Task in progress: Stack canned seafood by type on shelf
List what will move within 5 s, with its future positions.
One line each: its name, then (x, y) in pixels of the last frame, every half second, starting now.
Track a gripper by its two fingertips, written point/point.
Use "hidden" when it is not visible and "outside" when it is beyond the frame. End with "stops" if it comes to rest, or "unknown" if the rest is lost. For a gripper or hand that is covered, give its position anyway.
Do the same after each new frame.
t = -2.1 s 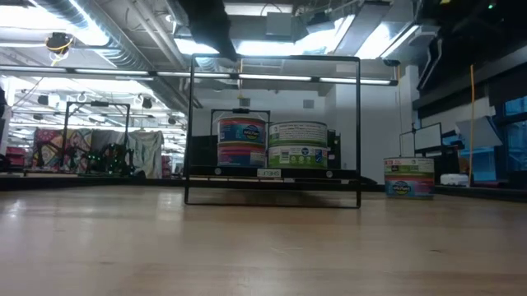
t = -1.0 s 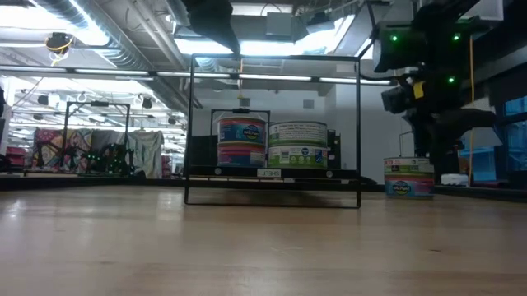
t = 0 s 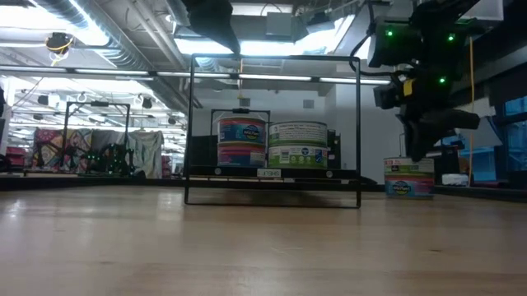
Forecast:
green tuna can with pink band: (409, 168) (408, 168) (405, 168) (399, 168) (392, 164) (380, 154) (347, 114) (308, 81) (301, 100) (300, 107) (298, 110)
blue and pink salmon can: (409, 187) (408, 187) (405, 187) (399, 187) (396, 186) stops
robot's right gripper: (415, 152)/(411, 148) (417, 154)/(409, 148) (412, 155)/(410, 153) (411, 154)/(411, 154) (401, 147)/(401, 147) (388, 135)/(388, 135) (360, 96)/(360, 96) (329, 56)/(329, 56) (321, 72)/(321, 72) (321, 80)/(321, 80) (321, 82)/(315, 79)

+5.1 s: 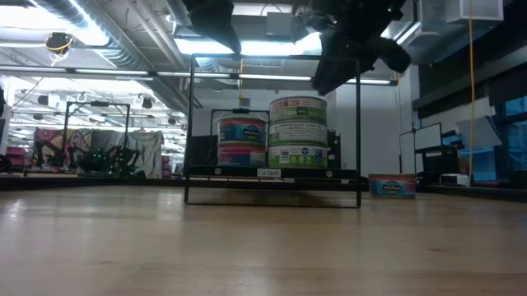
robot's right gripper: (321, 83)/(315, 79) (350, 81)/(345, 77) (405, 96)/(401, 93) (405, 145)/(402, 142) (400, 154)/(396, 151) (404, 166)/(401, 163) (404, 166)/(400, 163) (404, 170)/(401, 167) (397, 173)/(395, 171) (397, 172)/(396, 172) (394, 163)/(394, 163)

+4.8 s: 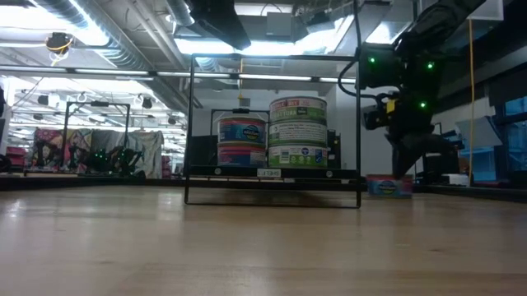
blue and pink salmon can: (390, 186) (376, 173) (362, 145) (337, 104) (293, 76) (265, 76) (253, 91) (244, 103) stops
robot's left gripper: (245, 49)/(249, 47) (245, 49)/(249, 47) (246, 49)/(248, 47) (240, 40)/(239, 39) (225, 17)/(225, 13) (223, 18)/(223, 14) stops
robot's right gripper: (398, 169)/(398, 169) (385, 155)/(385, 155) (370, 127)/(370, 127) (347, 79)/(347, 79) (311, 42)/(311, 42) (270, 58)/(270, 58) (261, 82)/(261, 82) (260, 82)/(260, 82) (260, 92)/(260, 92) (262, 90)/(262, 90) (265, 84)/(265, 84)

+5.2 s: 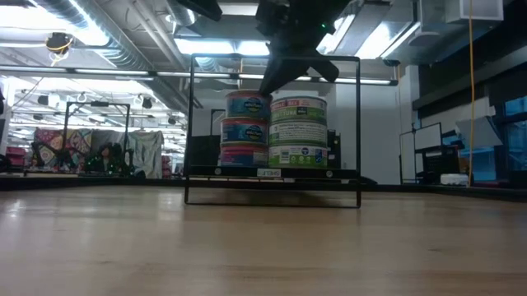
robot's left gripper: (221, 20)/(221, 15) (221, 20)/(221, 15) (221, 16)/(221, 10) outside outside outside outside outside stops
robot's right gripper: (264, 84)/(264, 83) (263, 83)/(260, 79) (281, 41)/(277, 33) outside outside outside outside outside outside outside outside

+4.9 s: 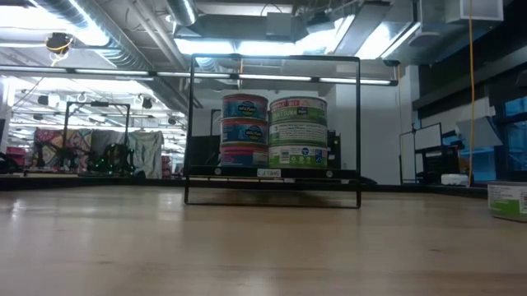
green and white tuna can: (520, 202) (504, 195) (489, 187) (480, 183) (482, 183) (480, 180) (480, 178) (479, 174) (476, 170) (473, 165) (469, 160)
robot's left gripper: outside outside outside outside (416, 25)/(445, 14) (488, 76)/outside (471, 95)/(507, 128) (475, 110)/(505, 148) (462, 126)/(485, 165) (460, 131)/(478, 164) (474, 126)/(489, 150)
robot's right gripper: outside outside outside outside outside outside outside outside (506, 102)/(506, 102) (500, 94)/(500, 94) outside/(508, 93)

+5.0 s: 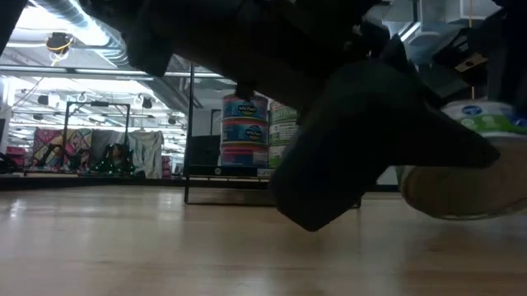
green and white tuna can: (469, 160) (478, 41) hidden hidden (300, 52) (302, 71) (300, 79) (299, 81) (299, 83) (299, 90) (299, 92)
robot's left gripper: (474, 126)/(489, 150) outside outside outside (306, 19)/(306, 24) (309, 59)/(307, 67) (306, 65)/(304, 73) (305, 65)/(304, 74) (306, 62)/(306, 72) (307, 61)/(309, 70) (311, 51)/(312, 60)
robot's right gripper: outside/(508, 93) outside/(511, 9) outside outside outside (332, 60)/(327, 64) (328, 53)/(322, 61) (328, 51)/(322, 59) (328, 51)/(322, 59) (319, 43)/(315, 53) (320, 40)/(316, 49)

